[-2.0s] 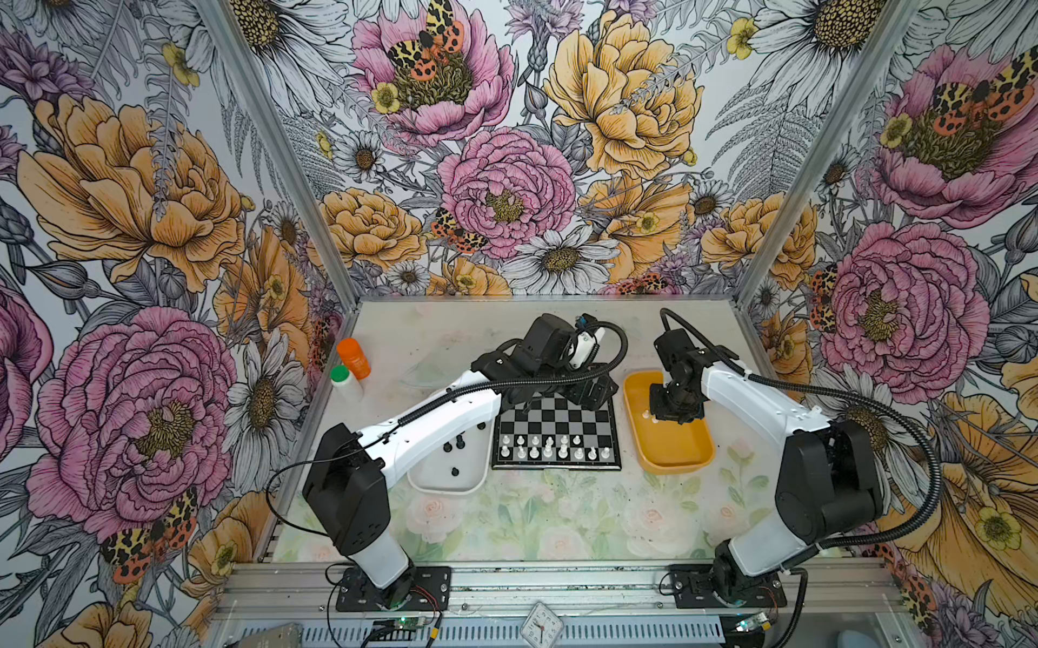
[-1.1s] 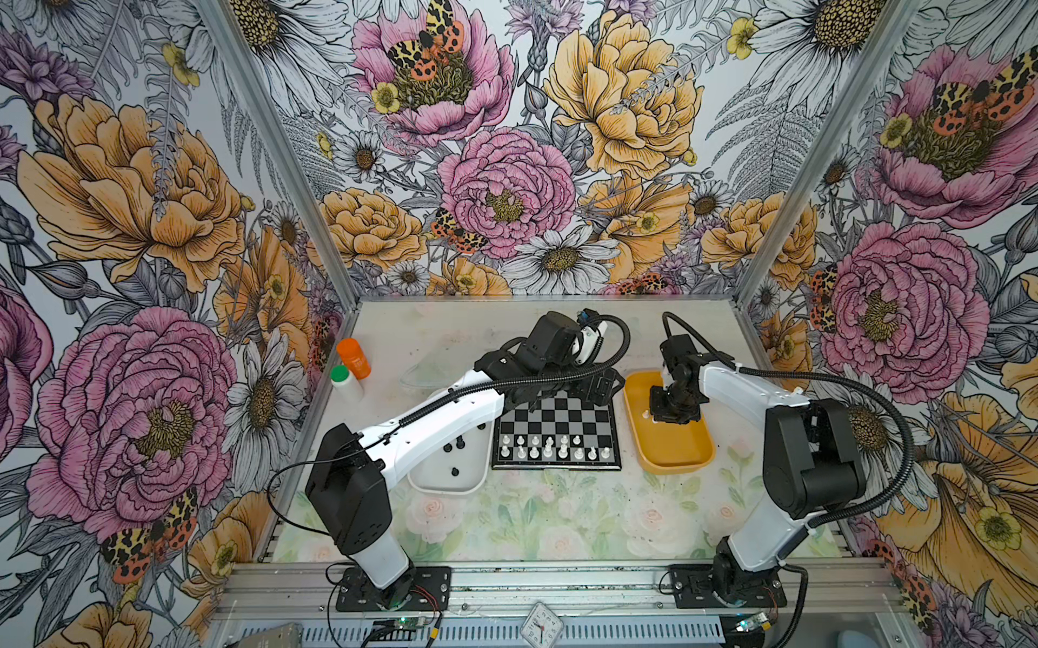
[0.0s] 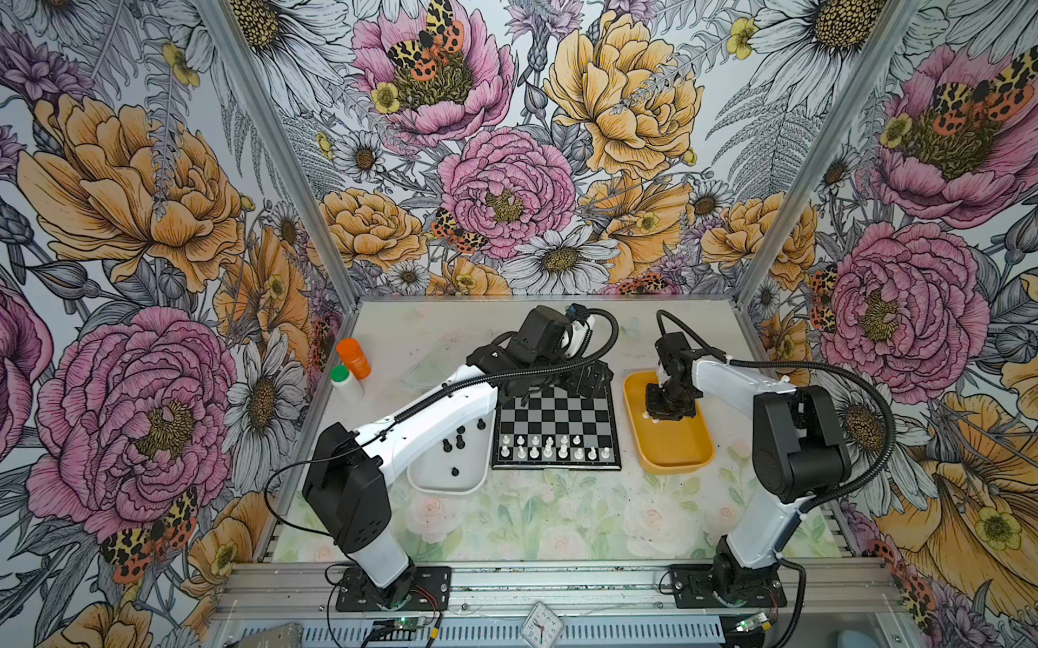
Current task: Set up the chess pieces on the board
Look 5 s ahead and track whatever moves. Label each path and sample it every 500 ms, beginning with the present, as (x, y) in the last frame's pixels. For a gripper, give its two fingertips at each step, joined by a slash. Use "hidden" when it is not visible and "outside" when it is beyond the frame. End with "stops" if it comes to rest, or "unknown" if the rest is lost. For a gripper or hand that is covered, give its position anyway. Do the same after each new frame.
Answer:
white chess pawn: (654, 420) (654, 420) (654, 420) hidden hidden hidden hidden hidden (590, 439) stops
left gripper: (592, 395)/(611, 376) (589, 395)/(608, 375) (580, 397)/(597, 377) (562, 404)/(575, 380) (526, 425)/(536, 399) (505, 439)/(514, 412) (501, 442)/(509, 415) (501, 441)/(509, 413) (506, 429)/(516, 402) (574, 407)/(589, 384) (578, 401)/(595, 379)
right gripper: (650, 416)/(659, 418) (650, 416)/(658, 418) (649, 414)/(656, 416) (643, 402)/(650, 403) (607, 416)/(614, 417) (588, 428)/(594, 429) (586, 436)/(592, 438) (586, 437)/(594, 439) (586, 408)/(595, 410) (646, 395)/(655, 397) (642, 401)/(651, 402)

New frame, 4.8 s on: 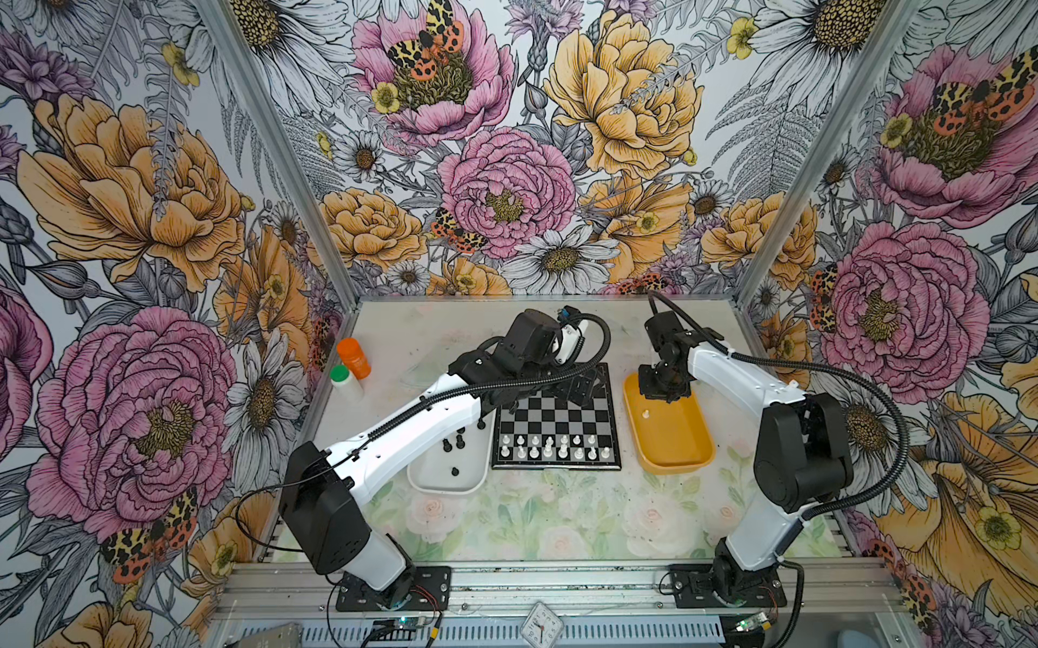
left gripper: (586, 403)/(602, 382) (568, 397)/(584, 374) (565, 395)/(581, 372) (562, 393)/(578, 370) (561, 392)/(577, 369) (559, 393)/(575, 369) (550, 397)/(564, 372) (531, 403)/(543, 376) (505, 410)/(516, 381) (494, 418)/(509, 385) (493, 423)/(508, 387)
right gripper: (642, 397)/(652, 399) (641, 407)/(650, 408) (641, 410)/(650, 411) (641, 412)/(650, 414) (641, 414)/(650, 415) (641, 415)/(648, 416) (641, 411)/(647, 413) (632, 406)/(638, 408) (611, 406)/(617, 408) (598, 425)/(604, 427) (600, 437)/(607, 438)

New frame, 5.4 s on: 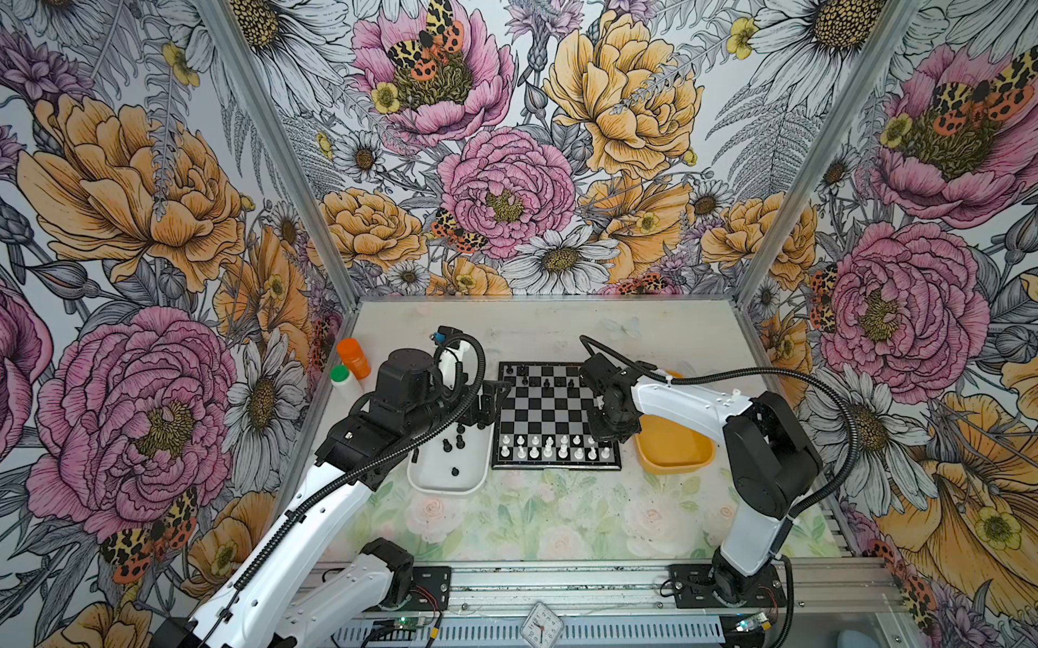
left gripper: (493, 423)/(508, 387) (491, 423)/(506, 387) (484, 425)/(499, 395) (470, 428)/(486, 408) (459, 432)/(475, 421) (455, 436)/(471, 428) (452, 441)/(467, 436) stops
right gripper: (600, 439)/(607, 441) (600, 439)/(607, 441) (597, 419)/(603, 427) (591, 384)/(594, 404) (586, 355)/(587, 384) (588, 355)/(590, 385) (590, 355)/(592, 385) (594, 355)/(596, 386) (600, 356)/(601, 387) stops

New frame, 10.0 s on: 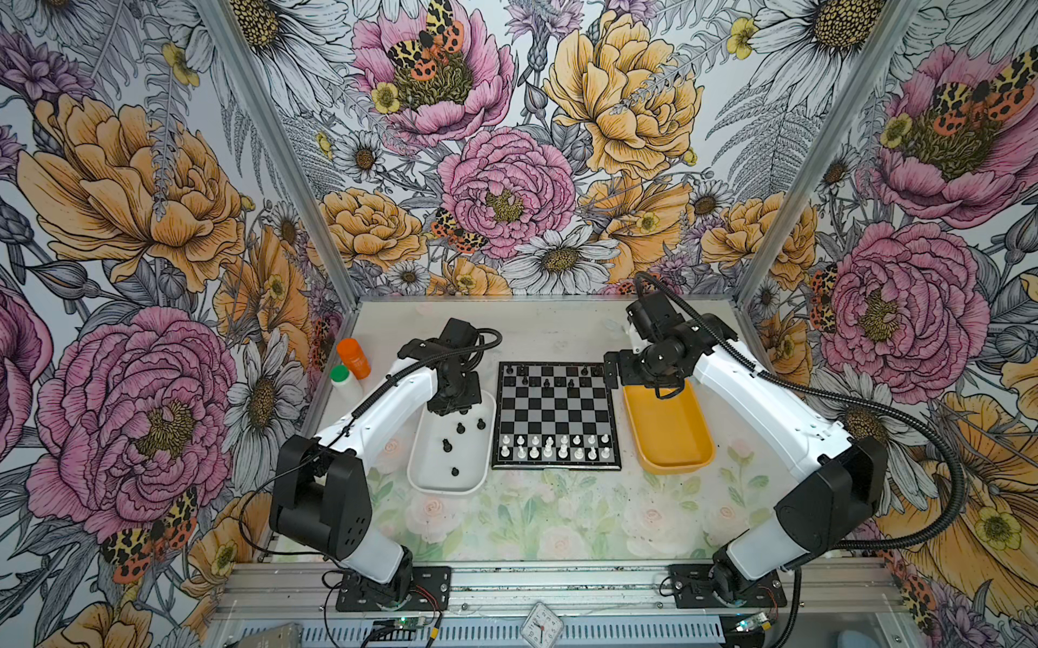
black chess piece: (462, 410) hidden hidden hidden hidden (560, 370) stops
left gripper: (457, 411)/(465, 410) (493, 368)/(501, 366) (521, 368)/(530, 367) (550, 369)/(558, 369) (560, 369)/(568, 369) (555, 368)/(563, 368) (554, 368)/(563, 368) (553, 361)/(564, 361) (529, 377)/(541, 376) (488, 408)/(501, 406) (448, 439)/(462, 437)
right gripper: (605, 355)/(607, 386) (615, 358)/(616, 390) (630, 364)/(631, 398) (646, 370)/(646, 405) (655, 373)/(655, 408) (659, 372)/(659, 407) (659, 371)/(659, 407) (659, 371)/(659, 407) (647, 369)/(648, 405) (629, 366)/(630, 401) (611, 363)/(612, 398)

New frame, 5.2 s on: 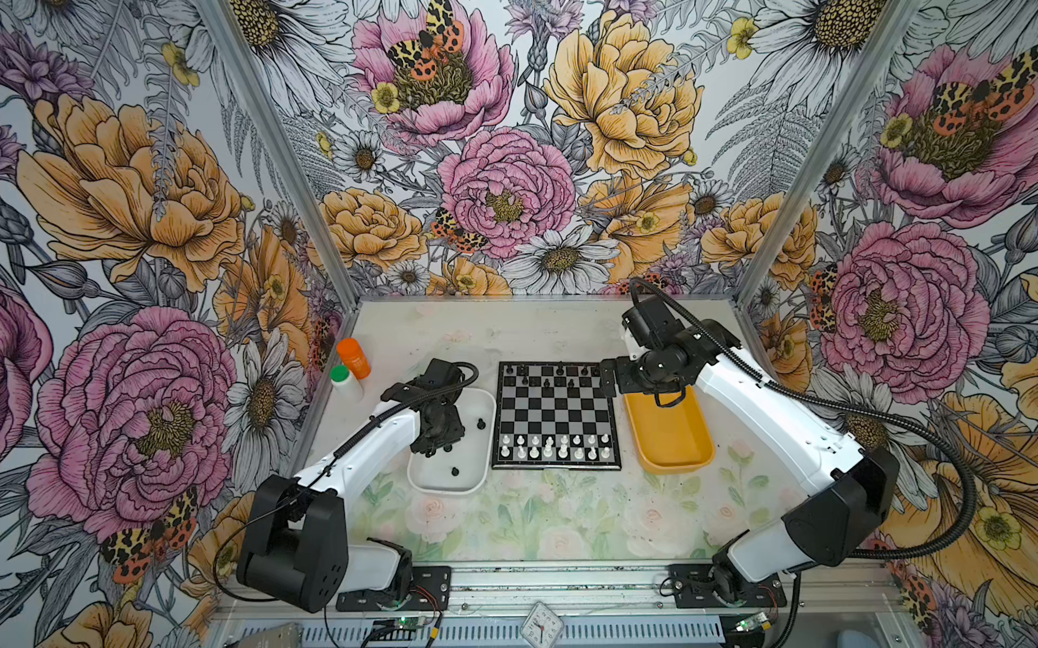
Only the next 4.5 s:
black chess piece: (446, 446) (446, 446) (446, 446) (446, 446) (446, 446) (446, 446) (447, 446) (447, 433) (445, 413) (443, 392)
left gripper: (431, 452)/(446, 449) (434, 450)/(448, 446) (437, 447)/(451, 444) (440, 446)/(452, 442) (441, 446)/(452, 443) (442, 446)/(452, 444) (442, 446)/(451, 444) (442, 433)/(450, 432) (441, 413)/(449, 411) (440, 392)/(448, 391)

